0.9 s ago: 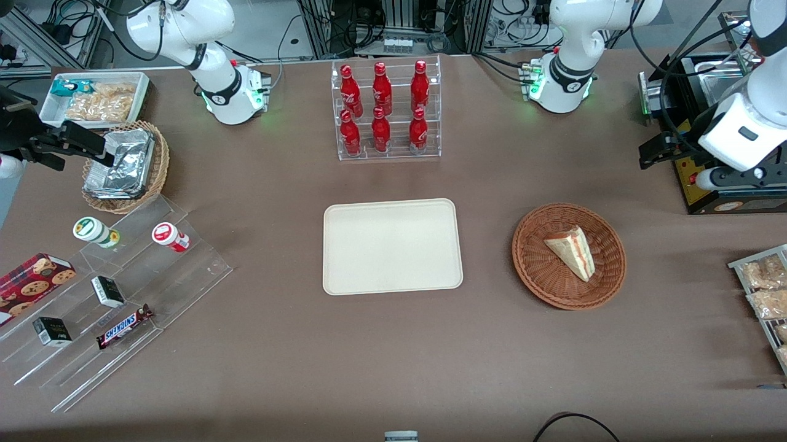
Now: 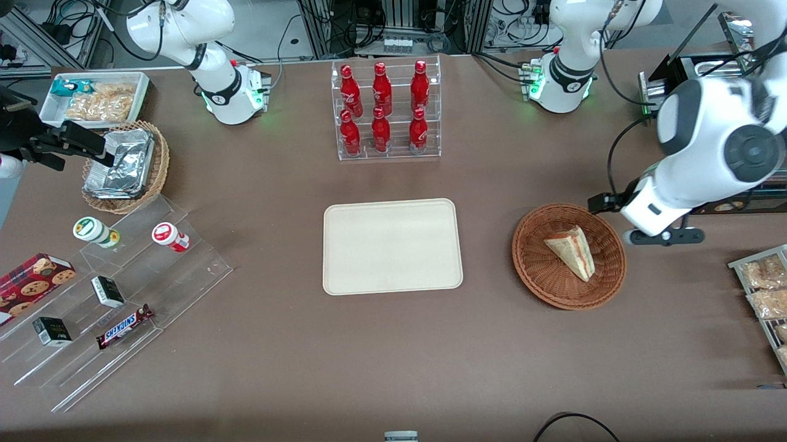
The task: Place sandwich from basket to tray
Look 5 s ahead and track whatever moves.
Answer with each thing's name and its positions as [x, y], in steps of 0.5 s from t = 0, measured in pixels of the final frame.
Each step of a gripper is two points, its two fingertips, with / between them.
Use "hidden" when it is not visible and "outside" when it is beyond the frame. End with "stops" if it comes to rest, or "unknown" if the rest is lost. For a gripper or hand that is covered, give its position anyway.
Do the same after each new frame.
triangular sandwich: [572, 252] [572, 252] [572, 252] [573, 252] [574, 252] [569, 250] [509, 250] [444, 249] [401, 246] [392, 246] [393, 246]
gripper: [595, 210]/[636, 208] [577, 228]/[613, 223] [567, 245]/[591, 224] [562, 250]/[583, 227] [567, 245]/[576, 235] [570, 239]/[575, 236] [509, 232]/[515, 230] [443, 232]/[448, 231] [397, 228]/[402, 227] [388, 231]/[393, 230] [391, 231]/[396, 230]

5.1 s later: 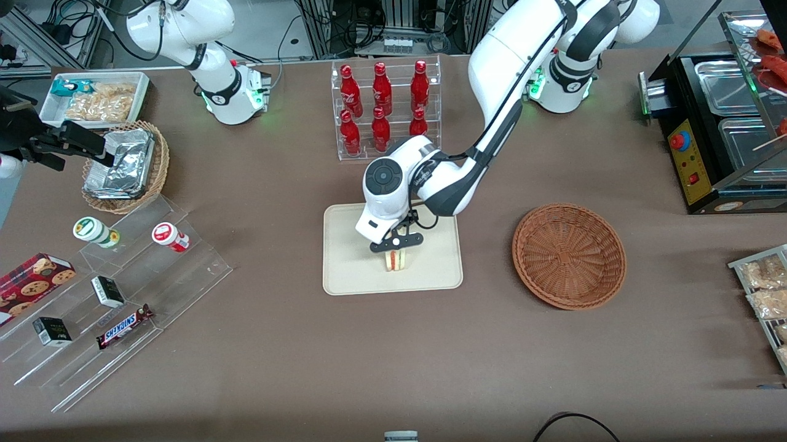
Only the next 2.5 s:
gripper: [391, 231]/[397, 229] [377, 232]/[405, 225] [402, 242]/[437, 229] [478, 250]/[514, 235] [546, 221]/[588, 211] [610, 172]/[658, 171]

